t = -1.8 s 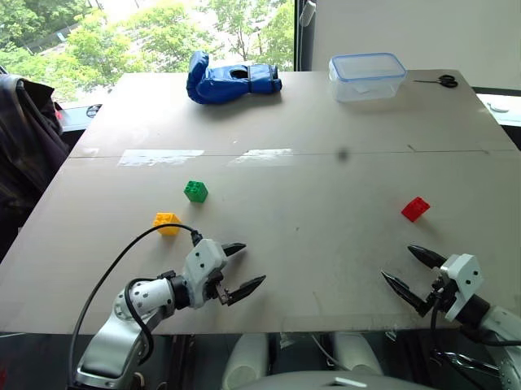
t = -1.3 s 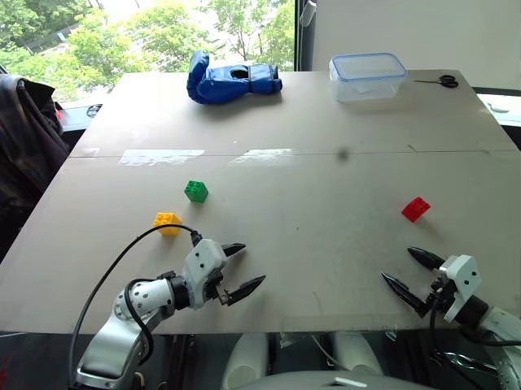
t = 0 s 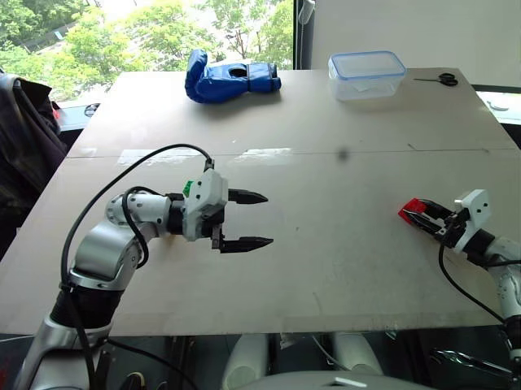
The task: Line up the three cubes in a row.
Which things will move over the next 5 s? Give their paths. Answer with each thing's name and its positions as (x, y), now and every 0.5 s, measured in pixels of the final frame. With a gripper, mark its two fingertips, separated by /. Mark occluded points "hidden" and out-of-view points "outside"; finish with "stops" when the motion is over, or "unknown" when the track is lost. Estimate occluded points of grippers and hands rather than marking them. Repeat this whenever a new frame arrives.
red cube: (413, 211) (363, 232) (355, 228) (354, 235) (356, 237) stops
left gripper: (269, 200)/(274, 241) (263, 207)/(267, 247) (265, 213)/(269, 255) (263, 214)/(266, 258) (257, 218)/(261, 260) (240, 221)/(248, 260) (173, 216)/(199, 239) (137, 211)/(174, 224) (146, 214)/(183, 223) (157, 207)/(193, 214) (170, 192)/(204, 199)
right gripper: (417, 199)/(402, 210) (359, 219)/(354, 239) (348, 216)/(348, 237) (346, 214)/(348, 244) (347, 211)/(349, 245) (349, 209)/(350, 247) (356, 207)/(350, 248) (361, 196)/(349, 238) (360, 199)/(350, 244) stops

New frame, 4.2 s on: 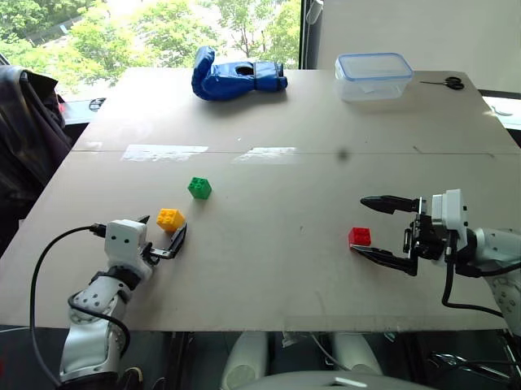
green cube: (196, 191) (196, 191) (196, 191) (196, 191) (196, 191) (210, 188) (260, 180) (305, 229) (301, 236) stops
left gripper: (150, 215)/(186, 223) (163, 201)/(198, 208) (175, 187)/(209, 193) (184, 179)/(213, 184) (186, 181)/(214, 188) (203, 185)/(220, 194) (255, 175)/(267, 191) (304, 220)/(305, 240) (300, 228)/(301, 248) (298, 220)/(301, 256) (221, 129)/(243, 154)
right gripper: (360, 201)/(350, 246) (361, 202)/(351, 246) (362, 203)/(352, 247) (363, 204)/(353, 248) (364, 203)/(354, 246) (367, 201)/(356, 245) (373, 199)/(361, 242) (389, 210)/(377, 253) stops

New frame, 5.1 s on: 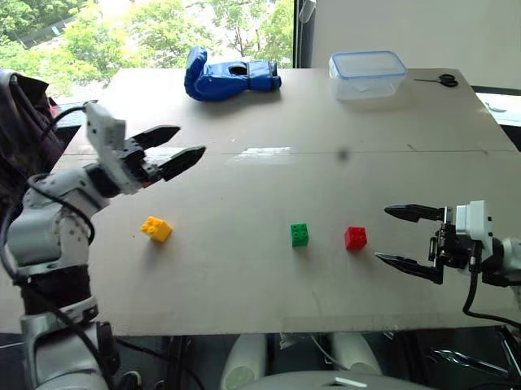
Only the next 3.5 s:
yellow cube: (159, 227) (163, 226) (167, 225) (181, 225) (213, 225) (244, 224) (261, 231) (262, 234)
left gripper: (181, 128)/(206, 147) (172, 165)/(200, 183) (163, 202)/(194, 219) (174, 216)/(202, 233) (210, 216)/(228, 234) (246, 215)/(253, 235) (265, 221)/(267, 242) (266, 224)/(265, 256)
right gripper: (384, 210)/(374, 253) (378, 210)/(370, 255) (373, 210)/(366, 257) (371, 211)/(364, 259) (374, 213)/(367, 262) (376, 215)/(371, 264) (380, 218)/(373, 267) (380, 217)/(373, 266)

